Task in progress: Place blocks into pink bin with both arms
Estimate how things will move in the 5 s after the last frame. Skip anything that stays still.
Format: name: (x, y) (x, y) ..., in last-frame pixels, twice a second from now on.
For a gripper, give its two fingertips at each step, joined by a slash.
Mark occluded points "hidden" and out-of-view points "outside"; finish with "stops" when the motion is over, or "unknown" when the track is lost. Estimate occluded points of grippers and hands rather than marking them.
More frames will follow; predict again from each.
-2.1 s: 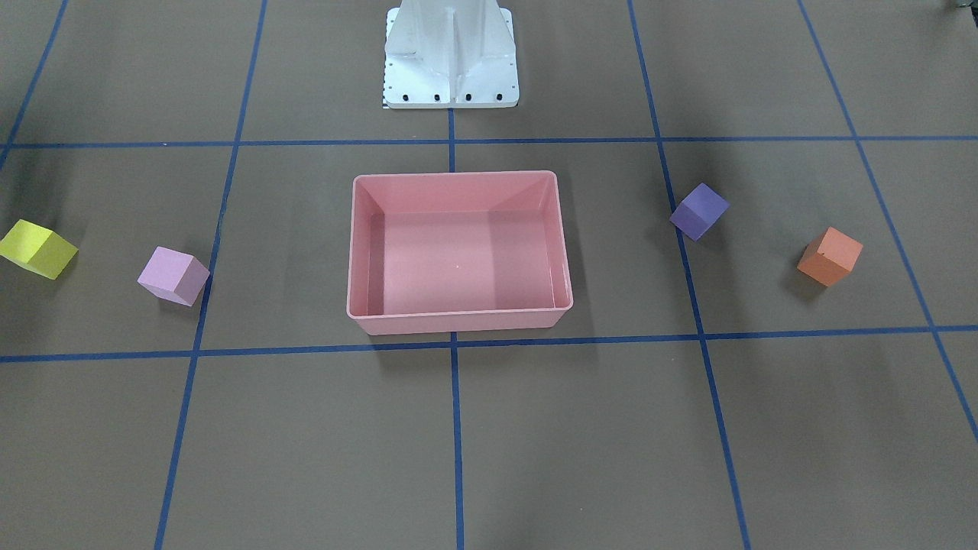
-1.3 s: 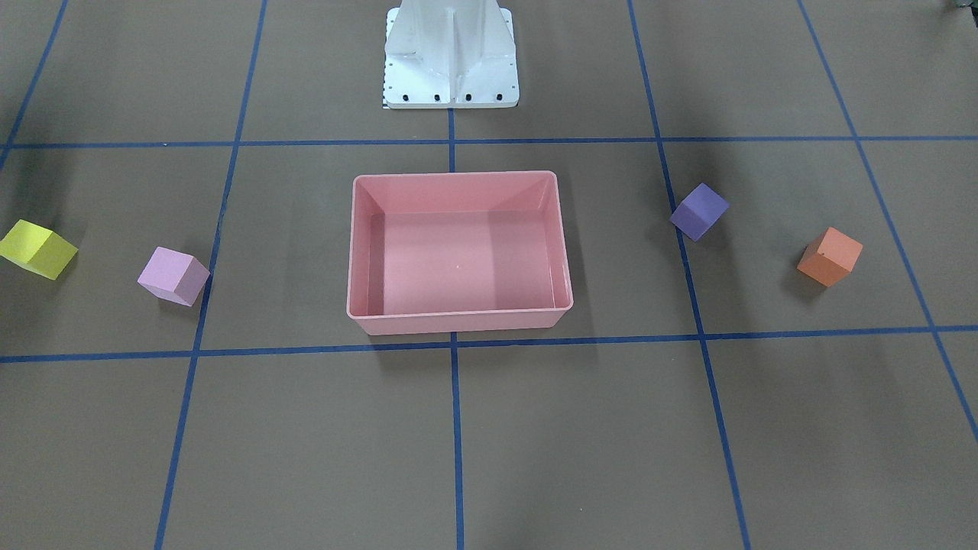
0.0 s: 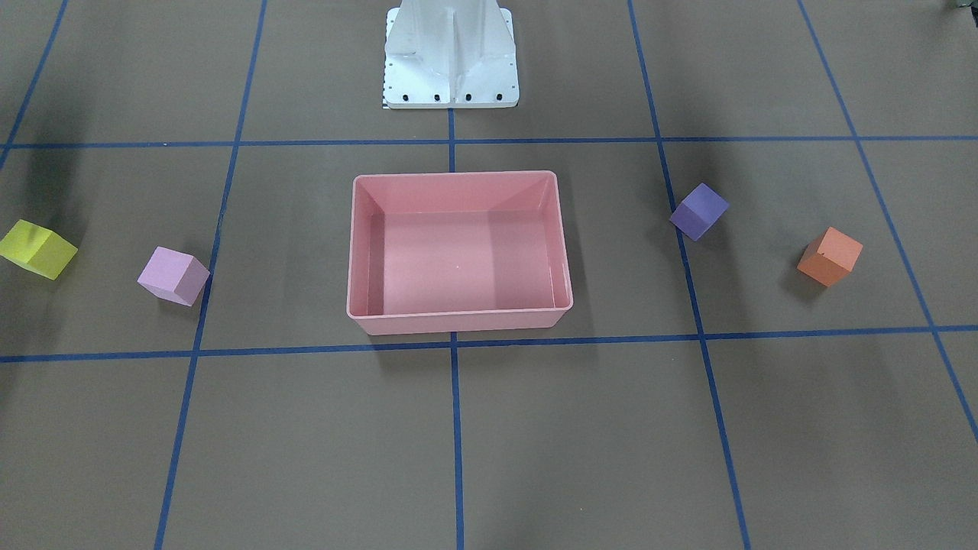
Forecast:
yellow block: (37, 249) (37, 249) (37, 249) (38, 250) (40, 250) (45, 247) (90, 239) (200, 224) (290, 206) (381, 188) (397, 205)
orange block: (830, 257) (830, 257) (830, 257) (830, 257) (830, 257) (830, 257) (830, 257) (830, 257) (830, 257) (830, 257) (781, 243)
robot's left gripper: outside outside outside outside outside/(943, 222) (916, 237)/(866, 227) (882, 247)/(831, 232) (863, 249)/(813, 231) (867, 260)/(815, 243) (857, 263)/(806, 245) (826, 258)/(794, 245)
robot's right gripper: outside (34, 247)/outside (44, 247)/outside (53, 246)/(4, 237) (60, 245)/(23, 239) (61, 240)/(30, 238) (89, 230)/(58, 231) (237, 207)/(209, 209) (352, 183)/(322, 184) (400, 178)/(370, 180) (410, 201)/(379, 201)

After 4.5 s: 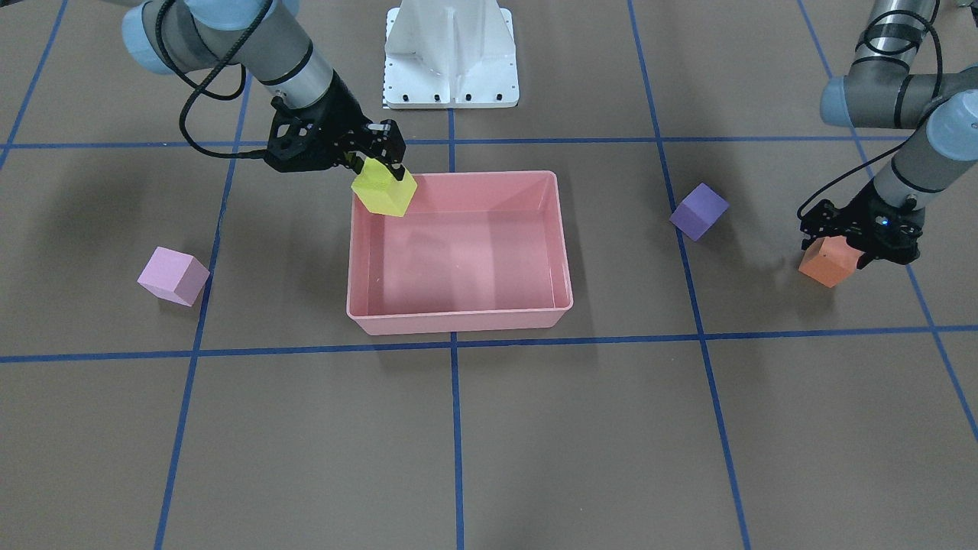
yellow block: (384, 188) (397, 205) (411, 223) (419, 232) stops
light pink block: (173, 277) (173, 277) (173, 277) (173, 277) (173, 277) (173, 277) (174, 278) (176, 277) (186, 273) (211, 268) (289, 256)
orange block: (830, 257) (780, 242) (730, 228) (636, 218) (533, 221) (514, 236) (495, 251) (480, 263) stops
robot's left gripper: (856, 263)/(806, 245) (825, 257)/(793, 245) (768, 232)/(740, 223) (634, 219)/(605, 215) (516, 223)/(482, 225) (494, 238)/(461, 242) (505, 248)/(460, 255) (537, 264)/(485, 270) (666, 257)/(613, 255) (734, 228)/(681, 220) (733, 222)/(681, 209)
robot's right gripper: (400, 179)/(371, 180) (410, 202)/(379, 201) (392, 209)/(341, 205) (285, 239)/(237, 227) (206, 258)/(154, 248) (190, 279)/(137, 267) (197, 283)/(145, 270) (187, 283)/(152, 274) (198, 276)/(166, 269) (245, 260)/(211, 252) (336, 237)/(303, 228)

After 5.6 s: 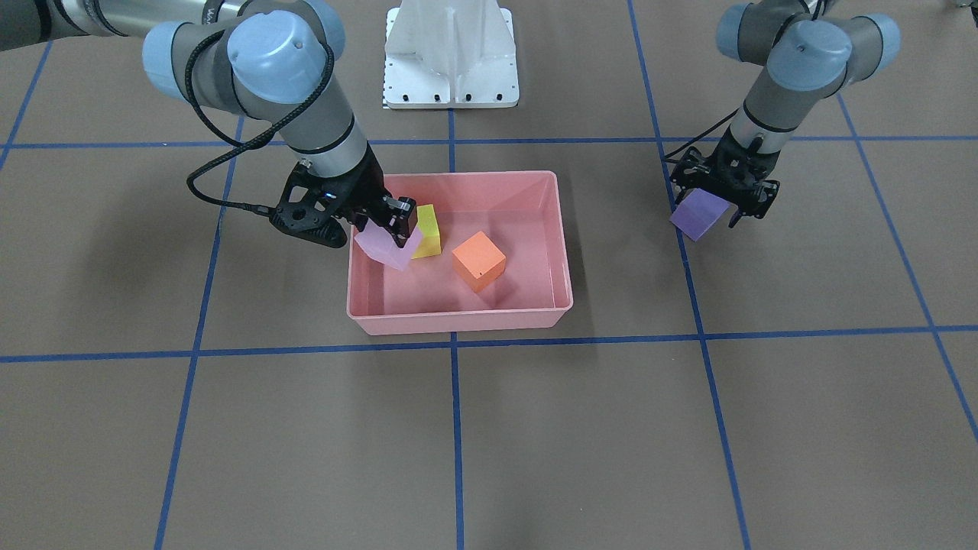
light pink block: (388, 241) (406, 281) stops
purple block: (700, 211) (700, 211) (696, 210) (691, 210) (634, 208) (545, 205) (522, 213) (505, 223) stops
robot's left gripper: (729, 223)/(681, 200) (729, 223)/(684, 198) (720, 220)/(677, 194) (709, 217)/(679, 198) (647, 197)/(619, 183) (555, 209)/(525, 197) (558, 223)/(507, 204) (648, 184)/(597, 166) (789, 191)/(736, 174) (957, 199)/(895, 192) outside/(942, 184)
robot's right gripper: (403, 245)/(372, 236) (418, 261)/(373, 247) (422, 262)/(370, 247) (356, 255)/(302, 241) (205, 249)/(147, 240) (151, 246)/(91, 240) (147, 247)/(86, 240) (121, 248)/(59, 241) (8, 227)/outside outside outside

